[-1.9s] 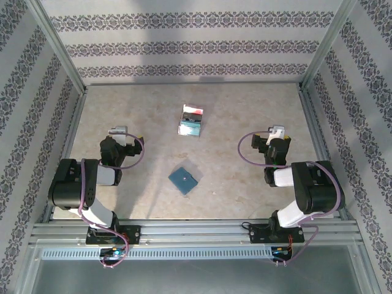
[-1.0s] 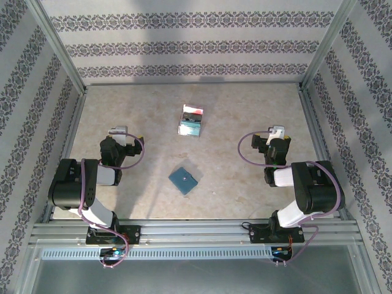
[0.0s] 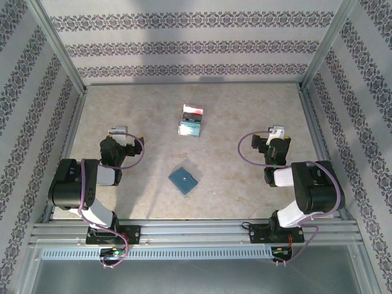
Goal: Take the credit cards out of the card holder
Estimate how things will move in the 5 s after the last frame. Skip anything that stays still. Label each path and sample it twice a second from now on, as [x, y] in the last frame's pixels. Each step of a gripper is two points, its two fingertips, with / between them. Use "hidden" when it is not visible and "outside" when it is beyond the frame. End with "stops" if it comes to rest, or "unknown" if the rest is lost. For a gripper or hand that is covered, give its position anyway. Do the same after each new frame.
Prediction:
robot's left gripper: [120, 133]/[140, 135] [112, 130]/[133, 130] [110, 137]/[129, 128] [138, 158]/[156, 151] [159, 175]/[170, 172] [166, 179]/[175, 176] [173, 183]/[180, 180] [176, 180]/[184, 178] [176, 176]/[186, 173] [173, 177]/[183, 174] [175, 172]/[181, 170]
robot's right gripper: [260, 133]/[281, 136] [261, 130]/[282, 133] [269, 124]/[291, 130] [240, 139]/[262, 142] [211, 155]/[228, 156] [204, 157]/[219, 157] [197, 165]/[206, 166] [191, 176]/[195, 176] [190, 175]/[193, 176] stops

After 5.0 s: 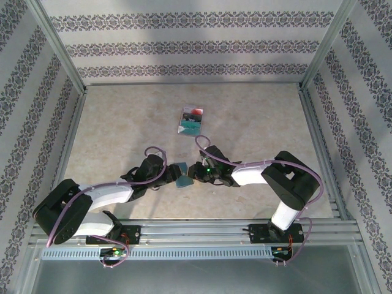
blue card holder: [182, 175] [183, 173] [183, 172] [185, 169] [189, 158] [195, 159] [198, 160] [198, 160] [197, 160] [197, 160] [196, 156]
robot's left gripper: [175, 172]/[181, 170] [178, 168]/[182, 167] [181, 169]/[184, 168] [183, 166]/[184, 166] [186, 154]/[187, 154] [194, 154]/[195, 155] [198, 156]/[198, 156] [197, 153]/[200, 155] [186, 155]/[190, 161] [191, 163]/[192, 167] [193, 164]/[193, 165]
robot's right gripper: [188, 174]/[190, 174] [189, 173]/[191, 173] [190, 172]/[192, 173] [195, 164]/[199, 166] [199, 150]/[208, 152] [201, 146]/[209, 144] [199, 148]/[206, 146] [201, 146]/[202, 145] [199, 144]/[200, 143] [194, 148]/[194, 147] [195, 146]/[195, 145]

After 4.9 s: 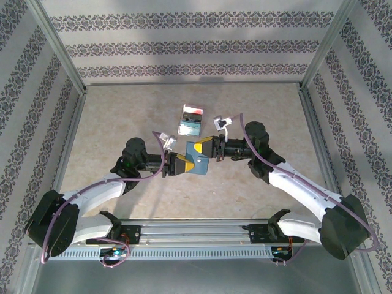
blue card holder: [197, 158] [190, 150] [184, 148] [183, 147] [184, 147] [185, 147] [185, 148] [185, 149] [184, 149] [186, 150] [189, 150]
robot's left gripper: [194, 164]/[194, 165] [188, 156]/[188, 157] [181, 152]/[182, 153] [182, 153]/[183, 153] [182, 154]/[183, 154] [183, 154]/[184, 155] [182, 155]/[183, 155] [182, 154]/[183, 154] [182, 156]/[183, 156] [184, 156]/[185, 157] [186, 158]/[187, 158]
robot's right gripper: [195, 146]/[195, 145] [202, 142]/[206, 140] [195, 149]/[202, 148] [185, 146]/[192, 146] [183, 148]/[190, 147] [184, 148]/[191, 148] [189, 148]/[190, 148] [198, 146]/[203, 146] [202, 148]/[217, 147] [192, 155]/[206, 151] [201, 150]/[209, 148]

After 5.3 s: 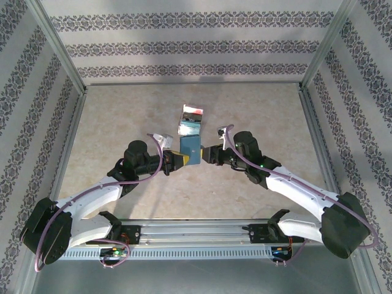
robot's left gripper: [188, 156]/[188, 157] [191, 156]/[191, 157] [193, 156]/[193, 156] [193, 156]/[197, 158] [196, 155]/[197, 155] [195, 154]/[195, 155] [194, 157]/[194, 158] [194, 159]/[194, 160] [193, 159]/[193, 159] [192, 156]/[193, 162] [192, 154]/[196, 158]

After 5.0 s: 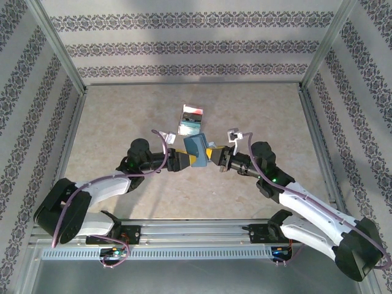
robot's left gripper: [192, 154]/[196, 158] [197, 151]/[200, 153] [195, 149]/[201, 153] [193, 151]/[201, 154] [193, 151]/[201, 154] [194, 150]/[201, 153] [194, 150]/[202, 153] [195, 150]/[200, 152] stops
robot's right gripper: [207, 150]/[207, 150] [211, 149]/[211, 149] [209, 148]/[209, 148] [204, 145]/[205, 145] [206, 145]/[206, 145] [207, 146]/[207, 146] [203, 143]/[203, 143] [204, 145]/[204, 144] [207, 144]/[209, 143] stops

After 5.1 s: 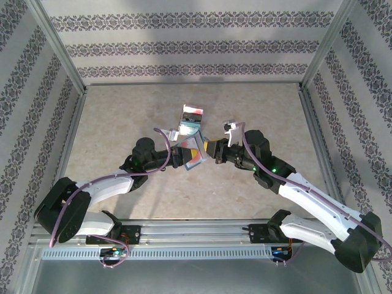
blue card holder: [193, 149] [195, 149] [198, 149] [199, 150] [199, 150] [199, 151] [198, 154] [198, 157] [198, 161] stops
robot's left gripper: [197, 151]/[197, 152] [197, 152]/[197, 153] [197, 153]/[198, 153] [197, 153]/[198, 153] [197, 153]/[198, 153] [197, 153]/[198, 154] [195, 152]/[197, 155] [174, 154]/[184, 154] [159, 155]/[174, 154] [160, 154]/[176, 153] [169, 155]/[182, 156]
robot's right gripper: [205, 143]/[207, 142] [208, 143]/[212, 142] [208, 145]/[213, 143] [209, 144]/[216, 141] [205, 144]/[214, 141] [204, 145]/[211, 143] [209, 144]/[210, 144] [209, 148]/[210, 148] [201, 156]/[202, 157] [194, 153]/[195, 154] [205, 157]/[207, 158]

